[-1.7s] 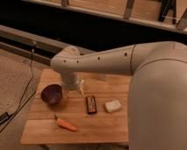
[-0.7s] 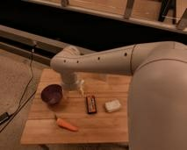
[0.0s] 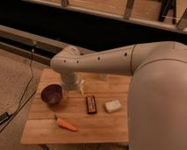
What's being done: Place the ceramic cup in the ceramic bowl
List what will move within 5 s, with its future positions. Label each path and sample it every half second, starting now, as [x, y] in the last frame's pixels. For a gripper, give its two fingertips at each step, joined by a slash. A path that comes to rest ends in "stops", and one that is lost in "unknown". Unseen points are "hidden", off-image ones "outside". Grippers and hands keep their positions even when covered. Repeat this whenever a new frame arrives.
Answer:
robot's right gripper: [65, 99]/[83, 97] [65, 99]/[83, 97] [65, 99]/[83, 97] [65, 99]/[83, 97] [65, 99]/[83, 97] [65, 99]/[83, 97] [65, 99]/[83, 97] [65, 99]/[83, 97] [74, 95]/[91, 91] [78, 84]/[94, 81] [86, 80]/[102, 77]

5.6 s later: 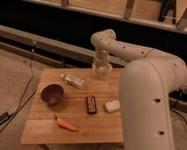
small whitish cup: [105, 71] [105, 71] [105, 71] [105, 71] [105, 71] [105, 71] [104, 72] [99, 72] [94, 72] [86, 72] [76, 74]
robot's right gripper: [93, 76]/[106, 72] [94, 73]/[106, 68] [95, 72]/[106, 66] [92, 73]/[104, 68] [93, 76]/[104, 71] [98, 76]/[101, 75] [98, 76]/[99, 75] [96, 75]/[96, 75] [88, 76]/[89, 75] [80, 77]/[80, 76] [69, 79]/[70, 78]

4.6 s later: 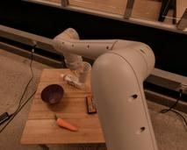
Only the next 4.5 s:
small whitish cup: [84, 72] [73, 74] [64, 79] [54, 83] [51, 88] [50, 92] hidden hidden hidden [50, 91]
robot's right gripper: [78, 77]/[79, 76] [67, 80]/[68, 79] [59, 86]/[59, 85] [49, 88]/[50, 87] [47, 92]/[47, 91] [47, 96]/[47, 94] [46, 102]/[50, 91] [44, 104]/[50, 87] [44, 104]/[50, 86] [41, 101]/[49, 84]

